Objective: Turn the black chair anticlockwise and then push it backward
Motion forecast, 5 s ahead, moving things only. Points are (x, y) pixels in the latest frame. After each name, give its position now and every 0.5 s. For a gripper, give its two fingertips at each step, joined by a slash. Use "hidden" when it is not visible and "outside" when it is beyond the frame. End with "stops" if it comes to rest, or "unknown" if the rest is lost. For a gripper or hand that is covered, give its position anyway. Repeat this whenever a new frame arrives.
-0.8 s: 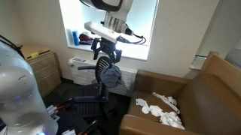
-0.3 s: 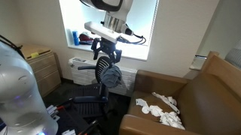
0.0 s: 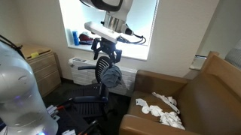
gripper: (111, 67)/(97, 60) (119, 66)/(110, 58) (103, 49)/(91, 43) (88, 49)/(73, 41) (88, 73)/(76, 65) (91, 76)/(80, 69) (99, 83)/(89, 77) (101, 84)/(91, 79) (102, 88)/(92, 83) (109, 87)/(101, 82) (111, 81)/(103, 77)

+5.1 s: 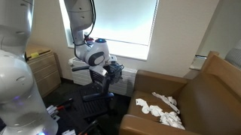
blue-grey cloth: (113, 74) (111, 71) (109, 69) (109, 69) (109, 69) (109, 69) (109, 69) (109, 69) (110, 68) (110, 68) (112, 66)
gripper: (112, 79)/(104, 75) (113, 68)/(105, 65) (116, 68)/(109, 65) (107, 69)/(99, 66) (96, 73)/(87, 69) (102, 79)/(93, 77) (97, 80)/(88, 79) (97, 80)/(88, 80) (94, 68)/(86, 68) (96, 67)/(89, 67) (100, 65)/(93, 65)

